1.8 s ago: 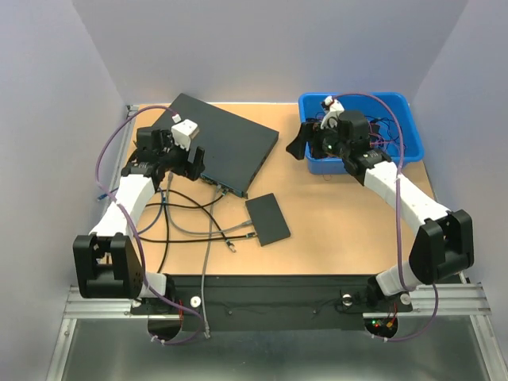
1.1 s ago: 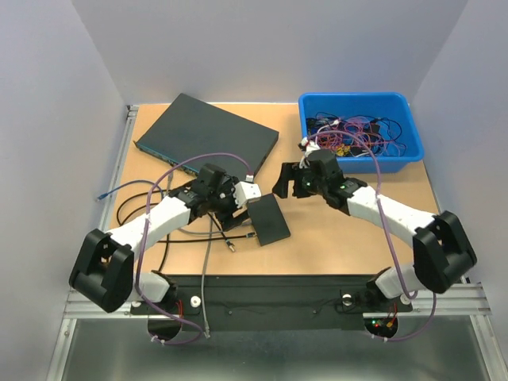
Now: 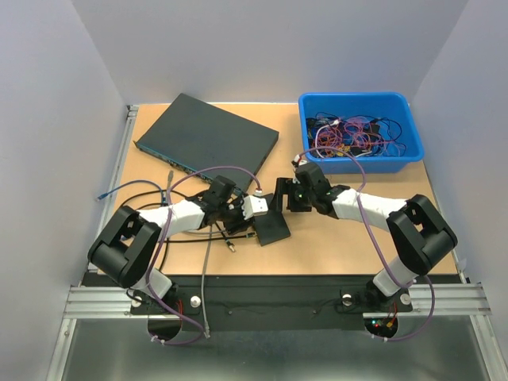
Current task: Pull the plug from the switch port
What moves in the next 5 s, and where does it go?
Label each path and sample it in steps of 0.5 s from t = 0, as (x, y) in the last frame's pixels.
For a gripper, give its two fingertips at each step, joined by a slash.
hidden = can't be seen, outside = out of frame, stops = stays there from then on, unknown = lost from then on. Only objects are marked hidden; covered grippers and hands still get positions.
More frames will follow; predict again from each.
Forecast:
short grey ethernet cable: (194, 217) (194, 213) (194, 211) (194, 210) (194, 209) (194, 208) (194, 208) (194, 208) (194, 207) (193, 204) (192, 202)
robot's left gripper: (244, 216)/(247, 229) (247, 218)/(247, 222) (248, 217)/(248, 220) (246, 206)/(249, 219) (252, 204)/(255, 216) (251, 219)/(253, 234) (245, 225)/(245, 239) (251, 218)/(250, 232) (254, 224)/(254, 227) (253, 221)/(253, 225) (248, 219)/(249, 223)
robot's right gripper: (269, 208)/(287, 209) (269, 208)/(288, 209) (268, 208)/(287, 209) (268, 208)/(287, 209) (271, 212)/(290, 213) (272, 209)/(291, 212) (277, 205)/(296, 209) (281, 205)/(299, 210) (280, 206)/(299, 210) (279, 211)/(297, 215) (271, 208)/(289, 211)

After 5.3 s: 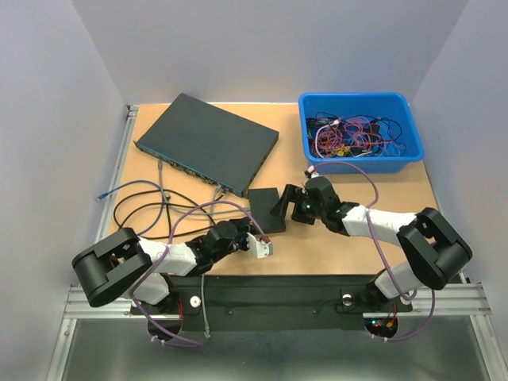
small black network switch: (267, 210) (267, 210) (266, 208) (266, 208) (267, 209) (270, 210) (270, 210) (272, 207) (273, 205) (274, 203) (275, 202)
robot's left gripper: (248, 217)/(248, 221) (249, 216)/(249, 220) (250, 215)/(250, 218) (250, 216)/(251, 220) (249, 217)/(250, 221) (250, 215)/(250, 219) (251, 217)/(251, 221) (248, 208)/(248, 216) (244, 203)/(245, 214) (249, 201)/(251, 216) (252, 203)/(254, 221)
robot's right gripper: (271, 212)/(289, 217) (271, 213)/(282, 226) (272, 215)/(278, 227) (274, 216)/(278, 227) (275, 217)/(276, 223) (279, 218)/(280, 224) (280, 220)/(281, 225) (281, 215)/(281, 220) (281, 212)/(281, 218) (281, 210)/(281, 216) (283, 208)/(283, 214)

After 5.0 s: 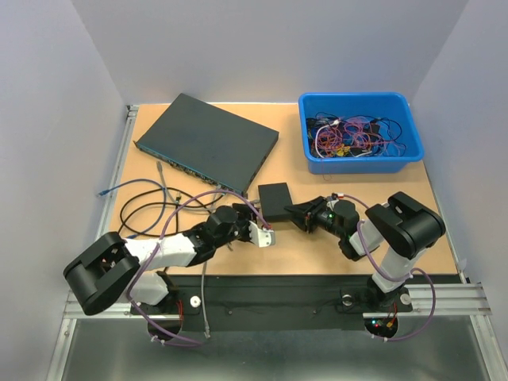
robot's left gripper: (253, 204)/(255, 222) (252, 203)/(254, 219) (258, 201)/(260, 215) (259, 205)/(259, 210) (259, 206)/(259, 210) (259, 203)/(259, 212) (261, 205)/(261, 214) (261, 206)/(261, 207) (258, 209)/(258, 210) (257, 211)/(257, 213) (256, 212)/(256, 214)

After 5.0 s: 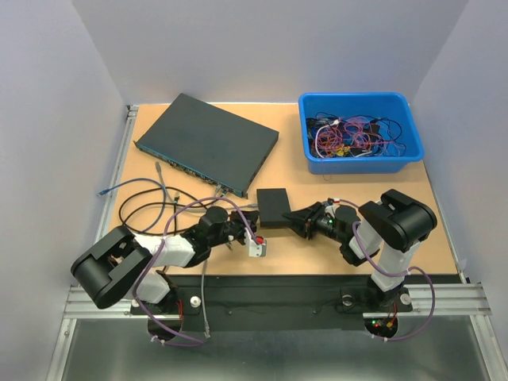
small black network switch: (274, 208) (274, 206) (274, 204) (275, 202) (274, 201) (271, 201) (272, 199) (272, 194) (271, 190) (270, 193) (268, 196)
robot's left gripper: (256, 212)/(256, 214) (257, 209)/(257, 211) (255, 206)/(255, 212) (242, 204)/(243, 212) (248, 192)/(251, 200) (253, 185)/(256, 193) (252, 178)/(261, 195) (256, 160)/(266, 183) (263, 160)/(268, 184) (264, 176)/(263, 200) (264, 184)/(263, 197)
robot's right gripper: (284, 216)/(284, 221) (284, 212)/(284, 217) (283, 210)/(283, 216) (284, 209)/(284, 215) (281, 208)/(281, 213) (279, 212)/(280, 216) (281, 211)/(282, 214) (283, 210)/(284, 210) (284, 202)/(286, 200) stops

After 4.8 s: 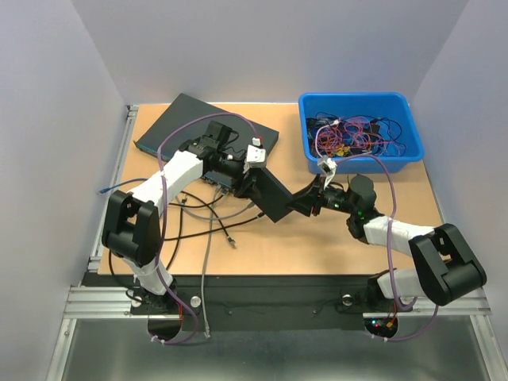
small black network switch: (269, 194) (266, 198) (266, 196) (265, 192) (264, 178) (265, 168) (266, 165) (267, 163) (269, 157) stops
black ethernet cable: (187, 217) (190, 219) (194, 220) (195, 221) (197, 221) (201, 221) (203, 221) (204, 221) (209, 223) stops
blue ethernet cable: (143, 202) (143, 202) (143, 203) (144, 203) (144, 204) (144, 205) (144, 205) (144, 205) (150, 210) stops
short grey ethernet cable: (199, 206) (201, 209) (203, 210) (203, 210) (204, 207) (206, 207) (207, 208) (208, 208) (211, 207) stops
robot's left gripper: (265, 179)/(263, 198) (262, 194)/(261, 201) (264, 190)/(263, 202) (264, 194)/(264, 201) (258, 177)/(260, 183) (260, 168)/(262, 173) (261, 167)/(263, 172) (262, 165)/(264, 169) (265, 158)/(266, 162) stops
robot's right gripper: (284, 205)/(285, 200) (284, 207)/(285, 201) (283, 200)/(284, 195) (283, 199)/(288, 186) (295, 206)/(304, 191) (281, 210)/(286, 208) (271, 196)/(275, 192) (271, 190)/(274, 187) (276, 179)/(278, 177) (279, 176)/(280, 175) (279, 176)/(280, 174)

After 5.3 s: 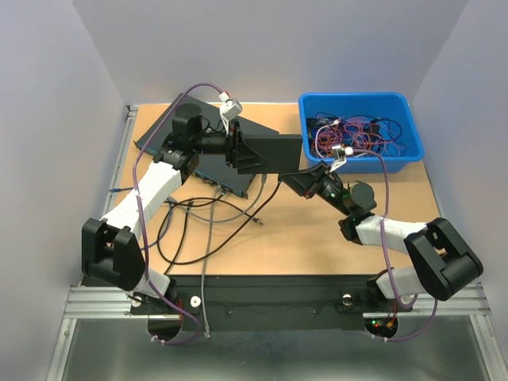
small black network switch: (270, 154) (268, 150) (266, 149) (264, 147) (256, 150) (249, 152) (248, 152) (248, 152) (248, 145) (245, 127) (229, 113)
black ethernet cable: (211, 223) (211, 224) (208, 226) (212, 226) (250, 206) (325, 174) (311, 200) (292, 248) (291, 233) (291, 167) (332, 148)
blue ethernet cable: (152, 212) (153, 216) (153, 216) (154, 218) (174, 231) (233, 247) (245, 240) (240, 243) stops
short grey ethernet cable: (213, 206) (212, 205) (211, 204) (210, 202) (207, 200) (201, 194) (202, 194) (202, 194) (202, 193) (202, 190) (195, 188)
long grey ethernet cable: (206, 260) (206, 260) (206, 260) (206, 260) (207, 260) (213, 261) (225, 259) stops
robot's left gripper: (265, 156)/(267, 160) (263, 153)/(265, 157) (261, 150)/(263, 155) (258, 147)/(260, 152) (250, 151)/(254, 156) (242, 153)/(246, 158) (241, 152)/(244, 157) (241, 152)/(244, 157) (241, 151)/(244, 156) (238, 127)/(242, 132) (204, 112)/(210, 116)
robot's right gripper: (279, 174)/(280, 173) (279, 170)/(279, 170) (273, 185)/(273, 185) (279, 189)/(279, 189) (323, 132)/(324, 132) outside (332, 17)/(334, 16) (298, 158)/(299, 158) (296, 151)/(297, 151) (323, 22)/(324, 20) outside

